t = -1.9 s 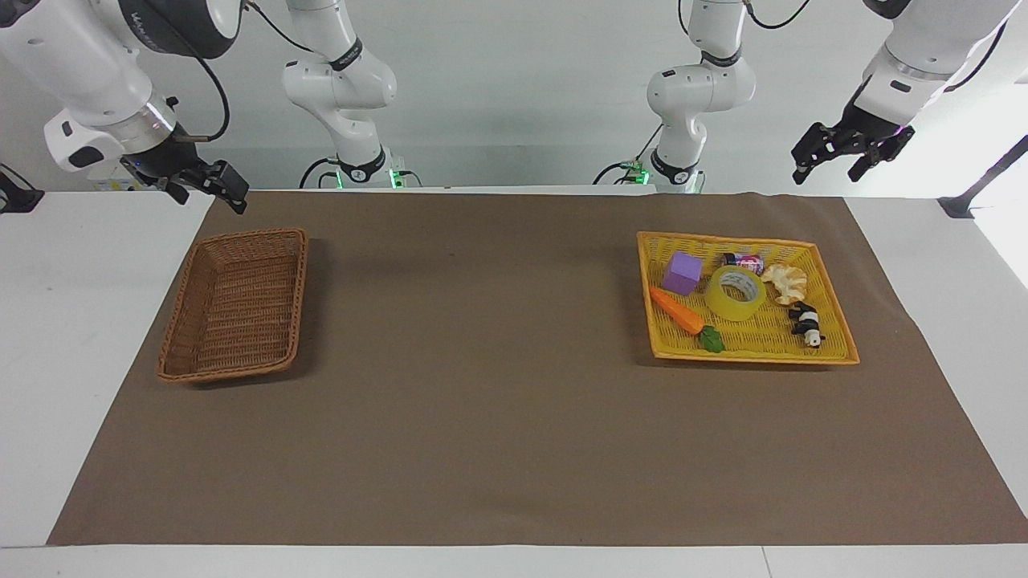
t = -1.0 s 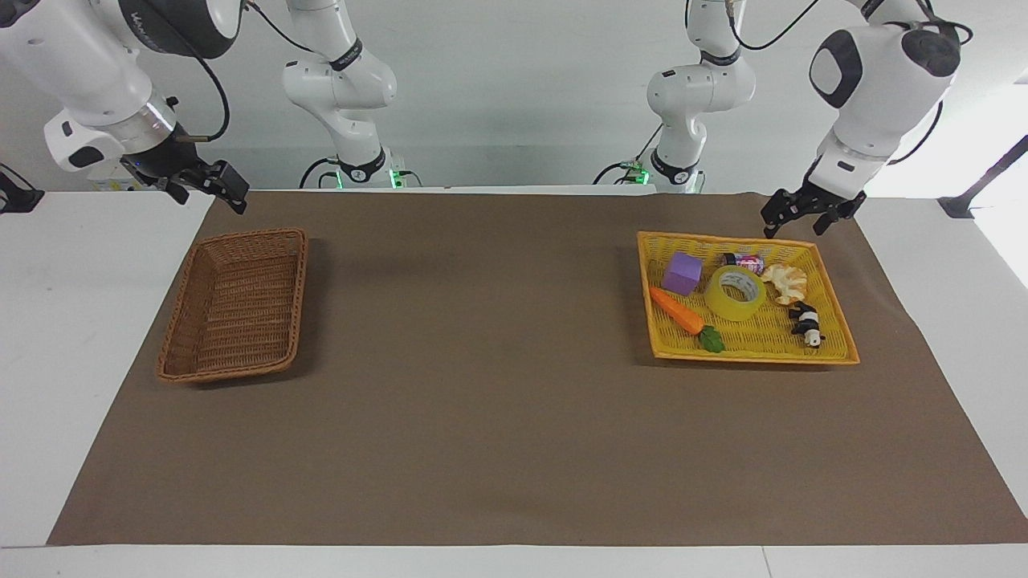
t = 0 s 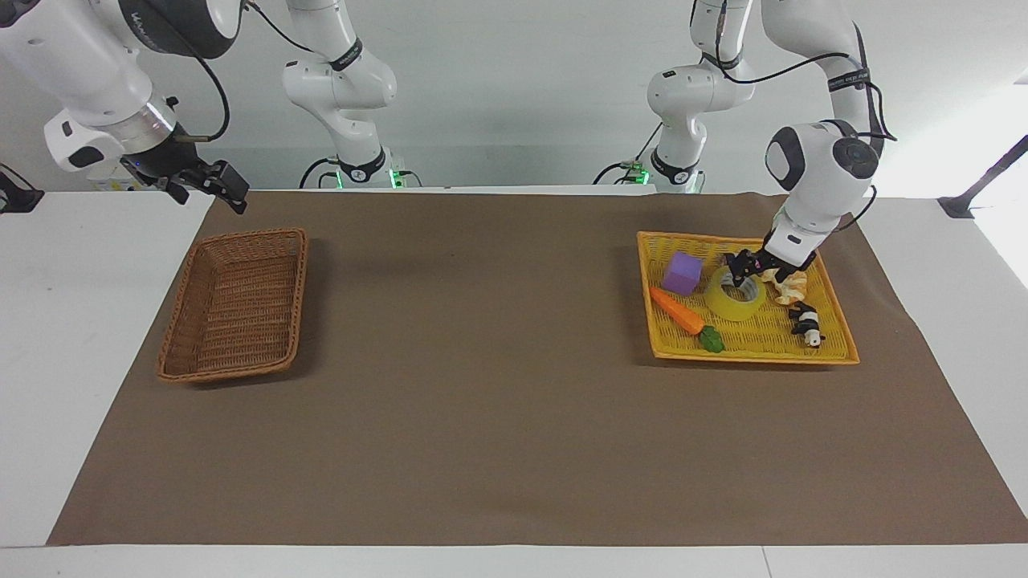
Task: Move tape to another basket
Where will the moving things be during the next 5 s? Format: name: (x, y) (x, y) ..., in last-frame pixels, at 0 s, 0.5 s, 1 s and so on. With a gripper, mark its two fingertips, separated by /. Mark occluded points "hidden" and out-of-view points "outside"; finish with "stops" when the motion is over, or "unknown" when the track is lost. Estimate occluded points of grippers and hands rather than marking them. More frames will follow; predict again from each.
yellow tape roll: (734, 292) (734, 292) (734, 292) (734, 292) (734, 292) (734, 292) (725, 288) (692, 263) (633, 247) (603, 241) (595, 239)
robot's left gripper: (738, 285)/(777, 281) (737, 289)/(775, 284) (733, 290)/(770, 286) (733, 292)/(769, 288) (729, 293)/(764, 289) (733, 295)/(759, 292) (749, 295)/(758, 295) (732, 266)/(742, 267) (643, 259)/(653, 261) (617, 255)/(627, 256) (613, 254)/(624, 256)
robot's right gripper: (186, 200)/(240, 209) (186, 200)/(240, 209) (186, 200)/(240, 209) (186, 200)/(240, 209) (186, 200)/(240, 209) (186, 200)/(240, 209) (186, 200)/(240, 209) (186, 200)/(240, 209) (186, 200)/(240, 209) (186, 200)/(240, 209) (261, 221)/(307, 207)

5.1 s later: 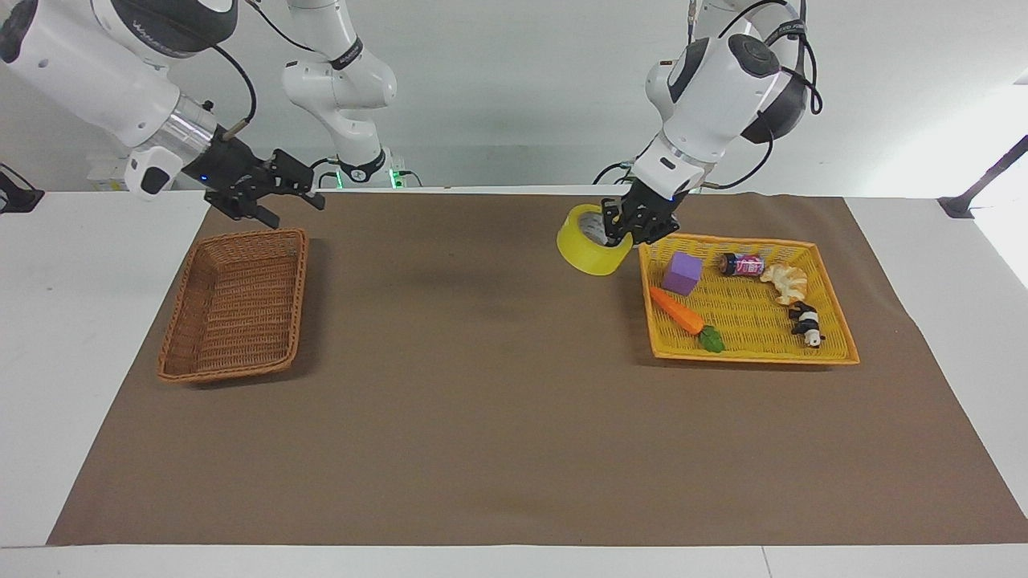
yellow tape roll: (594, 239) (565, 232) (561, 234) (561, 234) (561, 234) (561, 234) (561, 234) (561, 234) (561, 234) (560, 236) (551, 244)
robot's left gripper: (607, 252)/(617, 254) (581, 250)/(592, 252) (576, 248)/(587, 251) (577, 249)/(588, 252) (577, 250)/(588, 252) (577, 250)/(588, 252) (577, 250)/(588, 252) (577, 250)/(588, 252) (577, 250)/(588, 252) (572, 247)/(595, 252) (635, 221)/(680, 225)
robot's right gripper: (283, 224)/(325, 206) (420, 242)/(450, 209) (472, 257)/(498, 220) (502, 250)/(529, 216) (516, 250)/(543, 218) (524, 249)/(551, 218) (527, 249)/(555, 218) (530, 249)/(556, 220) (538, 246)/(555, 228) (538, 247)/(554, 229) (529, 252)/(545, 235)

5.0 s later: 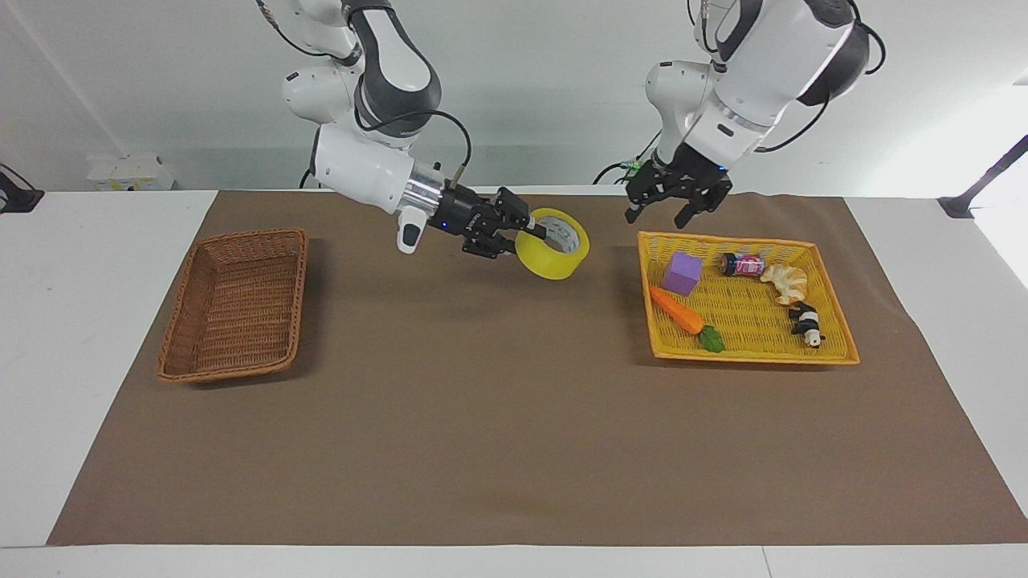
yellow tape roll: (551, 244) (455, 259) (350, 269) (267, 276) (248, 280) (254, 286) (253, 290) stops
robot's left gripper: (638, 221)/(682, 226) (782, 243)/(819, 235) (798, 241)/(836, 235) (801, 233)/(847, 225) stops
robot's right gripper: (528, 252)/(544, 235) (440, 269)/(451, 254) (293, 273)/(300, 262) (224, 277)/(233, 267) (228, 285)/(238, 274) (237, 292)/(247, 280) (231, 298)/(246, 285) (201, 306)/(233, 287) (185, 282)/(231, 266) (187, 213)/(243, 210) (174, 205)/(231, 206)

